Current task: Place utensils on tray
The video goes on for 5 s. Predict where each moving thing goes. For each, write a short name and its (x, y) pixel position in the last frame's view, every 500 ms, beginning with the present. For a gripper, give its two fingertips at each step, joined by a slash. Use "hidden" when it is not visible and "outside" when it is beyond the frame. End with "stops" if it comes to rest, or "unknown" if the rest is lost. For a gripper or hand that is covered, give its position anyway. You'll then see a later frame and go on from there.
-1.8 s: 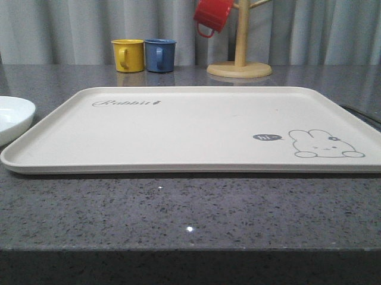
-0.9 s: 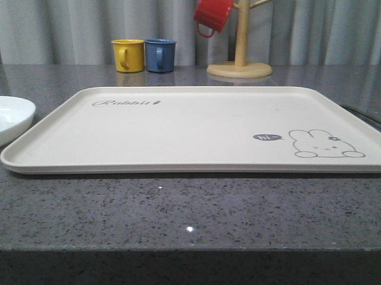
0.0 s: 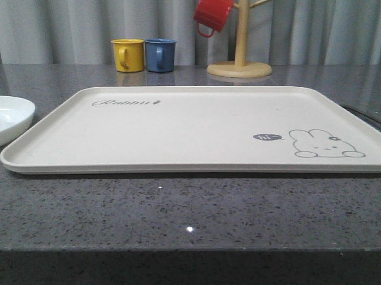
white plate: (12, 118) (12, 118) (12, 118) (12, 118) (12, 118) (12, 118) (12, 118) (12, 118) (13, 118) (23, 105) (46, 71)

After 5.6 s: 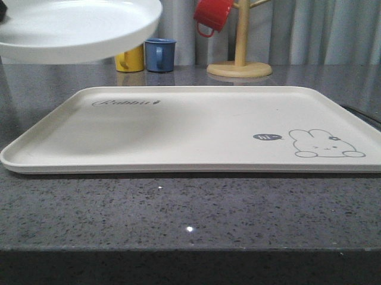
white plate: (74, 28) (109, 73) (143, 117) (146, 121) stops
metal fork: (366, 116) (366, 116) (366, 116) (366, 116) (366, 116) (366, 116) (366, 116) (366, 116) (366, 116) (361, 89) (353, 47)
robot's left gripper: (2, 9)/(3, 8) (84, 83)/(85, 83) (84, 101)/(88, 100) (72, 93)/(91, 87) outside outside outside stops

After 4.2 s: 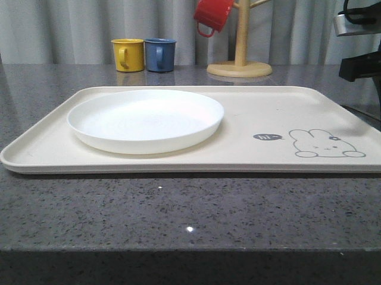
metal fork: (366, 116) (358, 73) (337, 54) (274, 118) (269, 128) stops
robot's right gripper: outside outside (337, 45)/(343, 45) (267, 113)/(273, 113) (257, 117)/(282, 118) (325, 25)/(351, 25) outside outside outside outside (295, 73)/(307, 75)

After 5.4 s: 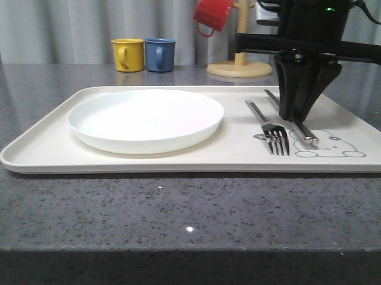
metal spoon: hidden hidden hidden hidden hidden hidden hidden (353, 50) (317, 107) (323, 121) (323, 123)
robot's right gripper: (290, 111)/(302, 112) (282, 116)/(307, 118) (380, 3)/outside outside outside outside outside (341, 38)/(347, 38) (312, 99)/(318, 99) (316, 111)/(322, 111) (316, 114)/(324, 114)

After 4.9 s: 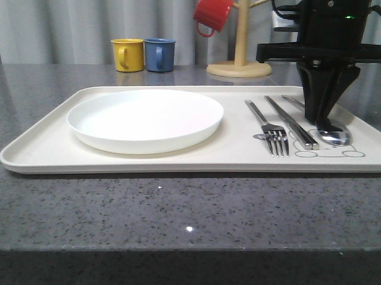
robot's right gripper: (317, 114)/(323, 114) (308, 102)/(331, 103) outside outside outside outside outside outside outside outside outside

